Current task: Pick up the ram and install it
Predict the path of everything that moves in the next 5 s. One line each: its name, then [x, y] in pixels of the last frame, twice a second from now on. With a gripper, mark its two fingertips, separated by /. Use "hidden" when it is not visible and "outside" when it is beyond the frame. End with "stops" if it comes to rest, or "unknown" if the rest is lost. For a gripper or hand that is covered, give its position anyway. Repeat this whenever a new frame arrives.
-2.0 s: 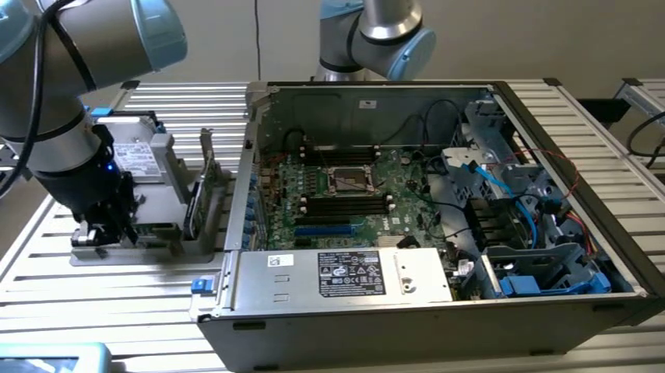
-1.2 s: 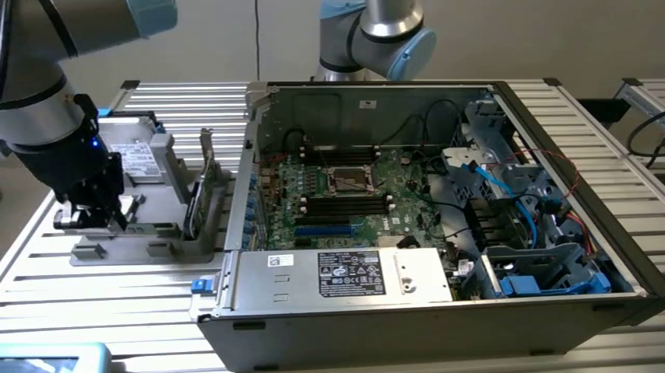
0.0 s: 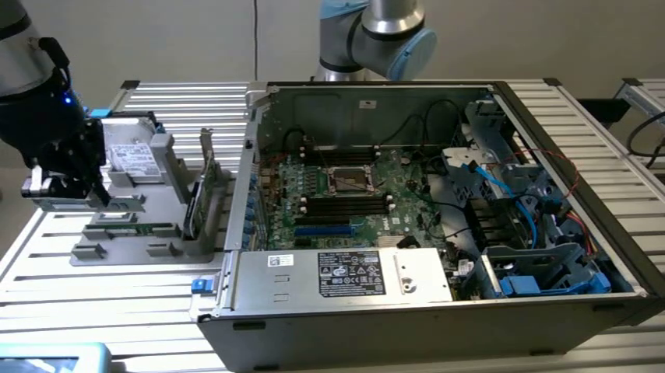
green RAM stick: [88, 204] [79, 193] [79, 181] [84, 168] [91, 155] [105, 147] [122, 141] [139, 136] [160, 135] [180, 134] [201, 134]
gripper: [101, 204]/[100, 206] [93, 192]/[92, 194] [93, 180]/[92, 182] [100, 168]/[99, 170] [109, 154]/[108, 156] [121, 143]/[120, 145] [139, 138]/[138, 139] [158, 134]/[157, 135] [180, 133]/[179, 134] [199, 132]/[199, 134] [219, 132]/[219, 133]

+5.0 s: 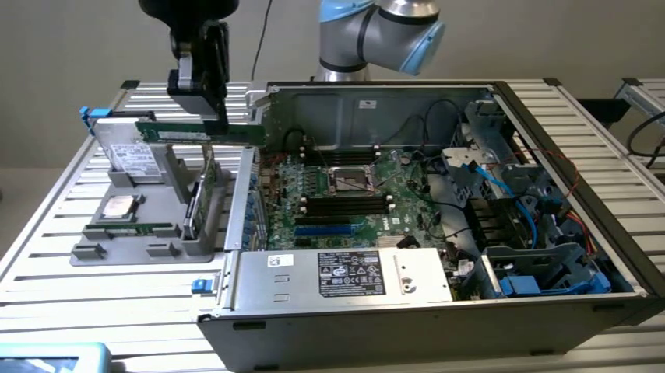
green RAM stick: [201, 134] [222, 133] [244, 132] [265, 131] [286, 131] [308, 130] [327, 129] [343, 127] [346, 124] [351, 123] [353, 121]
gripper: [219, 132]/[219, 133] [241, 131]/[240, 133] [262, 131]/[261, 132] [283, 130]/[283, 132] [304, 129]/[304, 131] [325, 129]/[325, 131] [345, 128]/[345, 130] [359, 125]/[359, 127] [362, 121]/[362, 123] [367, 120]/[367, 122] [369, 120]/[370, 121]

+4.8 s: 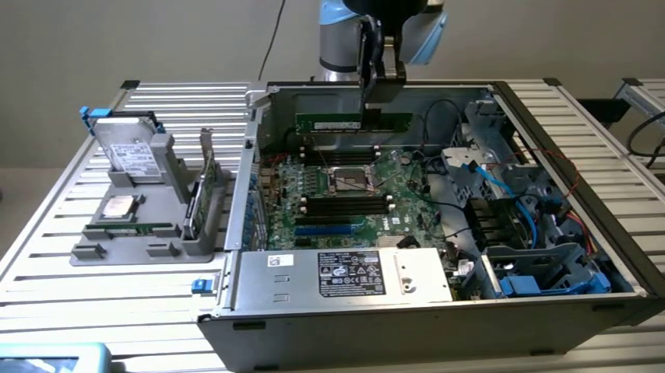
green RAM stick: [353, 122] [353, 120] [353, 116] [351, 112] [350, 108] [349, 108] [349, 113] [348, 117] [348, 122] [348, 127] [349, 131]
gripper: [369, 120]/[369, 121] [369, 118]/[369, 120] [367, 111]/[368, 113] [365, 106]/[366, 107] [363, 102]/[363, 103] [363, 103]/[363, 105] [362, 108]/[363, 110] [362, 114]/[362, 115] [361, 120]/[361, 121] [362, 125]/[362, 126] [362, 129]/[362, 130]

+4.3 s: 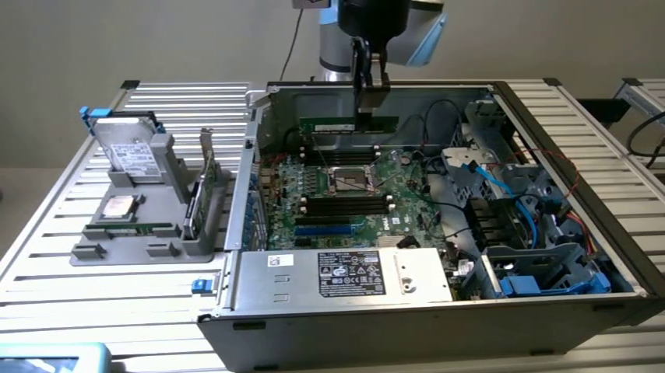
green RAM stick: [348, 125] [349, 129] [350, 133] [350, 137] [351, 141] [351, 144] [351, 147] [351, 149] [351, 154] [350, 158] [350, 161]
gripper: [361, 123]/[362, 124] [362, 127]/[362, 128] [362, 131]/[362, 132] [362, 134]/[363, 135] [363, 138]/[364, 140] [364, 142]/[364, 144] [364, 143]/[364, 145] [363, 147]/[364, 148] [363, 151]/[363, 152] [362, 155]/[363, 157] [363, 158]/[363, 159]

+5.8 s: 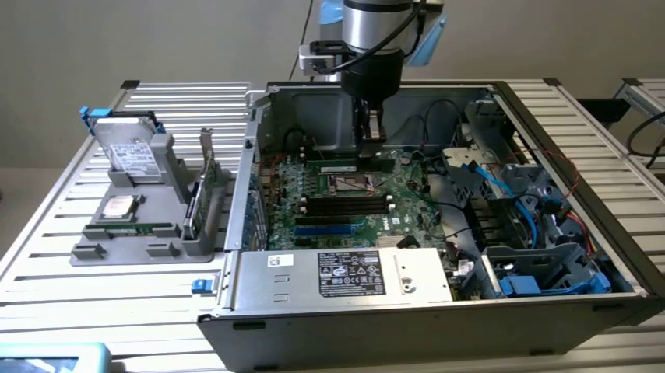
green RAM stick: [350, 167] [350, 171] [350, 175] [350, 179] [350, 182] [350, 186] [350, 189] [350, 191] stops
gripper: [362, 165]/[362, 166] [361, 169]/[362, 170] [361, 173]/[362, 174] [361, 176]/[362, 177] [362, 180]/[362, 181] [361, 184]/[361, 185] [361, 187]/[361, 189] [361, 189]/[361, 190] stops

